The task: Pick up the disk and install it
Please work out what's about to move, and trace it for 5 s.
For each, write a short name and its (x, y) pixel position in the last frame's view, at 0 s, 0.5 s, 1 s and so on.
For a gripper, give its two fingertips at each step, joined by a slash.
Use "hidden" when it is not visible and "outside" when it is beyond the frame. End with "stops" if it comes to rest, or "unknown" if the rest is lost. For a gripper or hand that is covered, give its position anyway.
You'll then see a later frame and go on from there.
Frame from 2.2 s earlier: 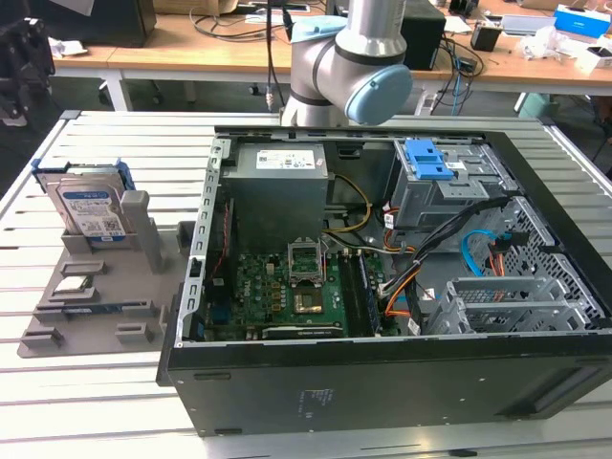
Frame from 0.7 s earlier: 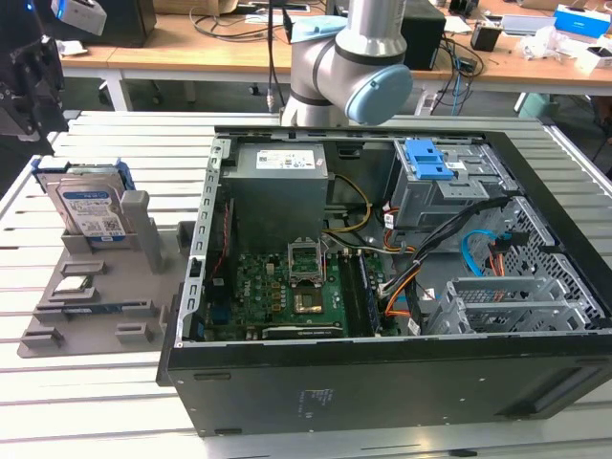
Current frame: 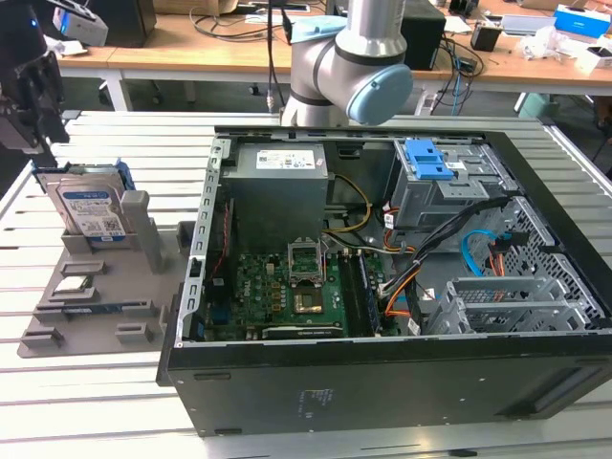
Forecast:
hard disk in blue caddy: (94, 208) (94, 208) (94, 208) (94, 208) (94, 208) (94, 208) (93, 205) (92, 202) (91, 200) (90, 197) (89, 193)
black two-finger gripper: (46, 167)/(59, 142) (52, 176)/(65, 151) (57, 183)/(70, 160) (63, 190)/(74, 167) (68, 196)/(78, 174) (73, 202)/(82, 181) (73, 201)/(82, 182) (72, 198)/(80, 181) (71, 195)/(79, 180) (70, 191)/(77, 179) (69, 187)/(75, 175)

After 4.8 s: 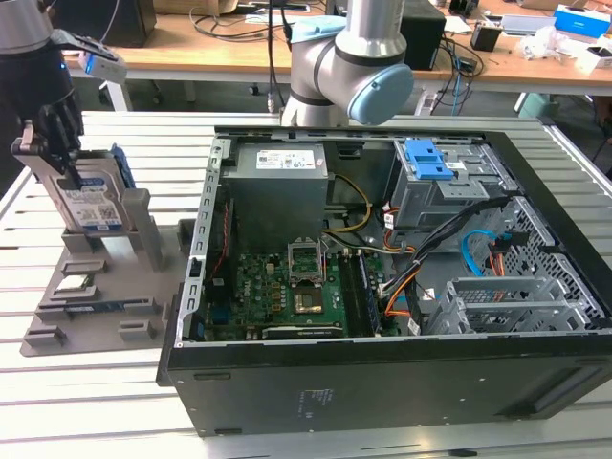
hard disk in blue caddy: (90, 195) (88, 189) (85, 183) (83, 176) (80, 169) (76, 160) (74, 152) (71, 147) (69, 140) (66, 132) (64, 124)
black two-finger gripper: (70, 189)/(76, 178) (67, 183)/(74, 171) (64, 176)/(71, 164) (61, 169)/(68, 157) (58, 162)/(65, 150) (54, 151)/(61, 140) (51, 142)/(57, 131) (48, 137)/(55, 125) (44, 130)/(52, 118) (41, 121)/(49, 110) (37, 113)/(45, 101)

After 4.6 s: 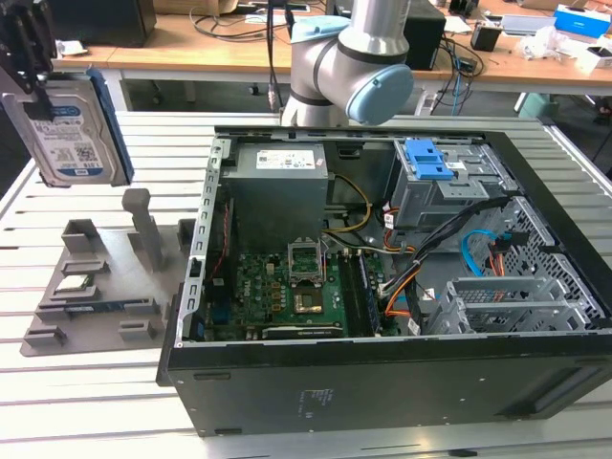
hard disk in blue caddy: (66, 130) (63, 122) (61, 114) (57, 105) (53, 95) (49, 87) (46, 79) (43, 70) (39, 62) (36, 53) (32, 45)
black two-finger gripper: (40, 120)/(48, 108) (37, 111)/(44, 100) (33, 102)/(41, 92) (29, 92)/(37, 82) (24, 81)/(32, 72) (20, 73)/(29, 63) (16, 64)/(25, 55) (12, 55)/(22, 47) (8, 46)/(18, 37) (4, 36)/(14, 28) (1, 27)/(11, 19)

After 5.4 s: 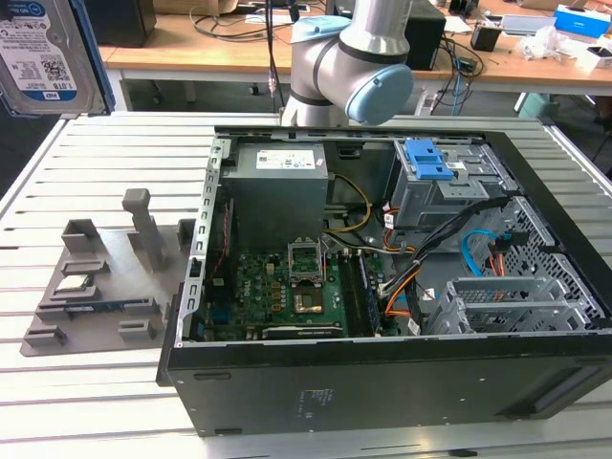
hard disk in blue caddy: (31, 39) (31, 39) (37, 39) (47, 39) (67, 40) (83, 40) (102, 41) (121, 41) (138, 42) (156, 42) (173, 43)
black two-finger gripper: (0, 20)/(8, 12) (0, 20)/(8, 12) (6, 20)/(14, 12) (15, 20)/(25, 12) (37, 20)/(46, 13) (55, 21)/(63, 13) (76, 22)/(84, 14) (96, 22)/(104, 15) (115, 23)/(122, 15) (134, 23)/(140, 15) (153, 24)/(158, 16)

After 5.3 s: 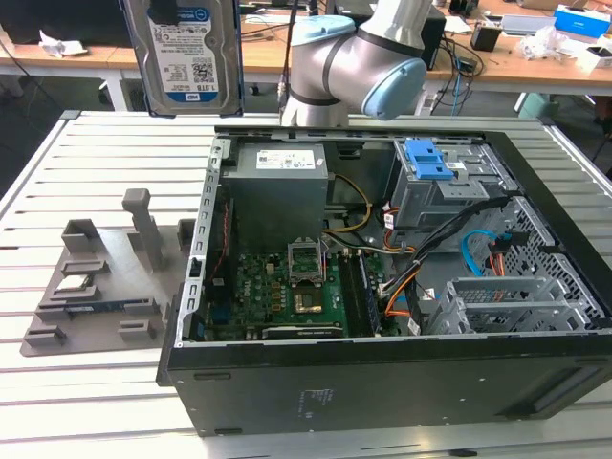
hard disk in blue caddy: (184, 43) (196, 43) (210, 43) (225, 44) (240, 44) (252, 44) (264, 44) (280, 44) (296, 45) (308, 45) (320, 45)
black two-finger gripper: (164, 24)/(169, 16) (178, 25)/(182, 17) (193, 25)/(197, 17) (209, 25)/(213, 18) (226, 26)/(229, 18) (238, 26)/(240, 18) (250, 27)/(252, 19) (267, 27)/(269, 20) (285, 28)/(286, 20) (298, 28)/(298, 20) (311, 28)/(311, 21)

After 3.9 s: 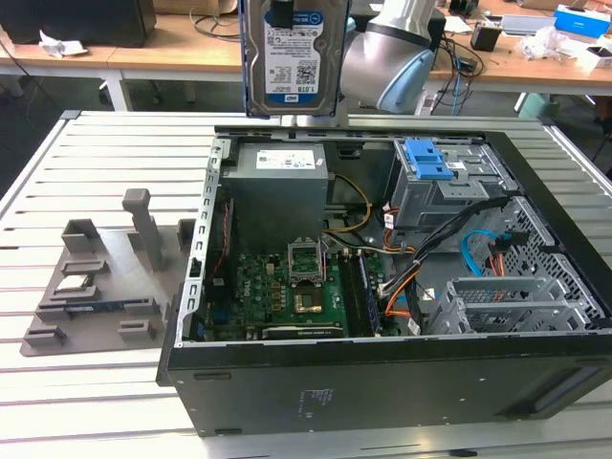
hard disk in blue caddy: (294, 45) (306, 45) (318, 45) (330, 46) (340, 47) (341, 50) (342, 53) (342, 56) (343, 59) (344, 61) (345, 64)
black two-finger gripper: (282, 28)/(283, 20) (295, 28)/(296, 20) (308, 28)/(308, 21) (321, 28)/(321, 21) (332, 29)/(331, 22) (333, 33)/(332, 24) (334, 36)/(333, 27) (335, 39)/(334, 30) (335, 42)/(335, 33) (336, 44)/(335, 36) (337, 47)/(336, 38)

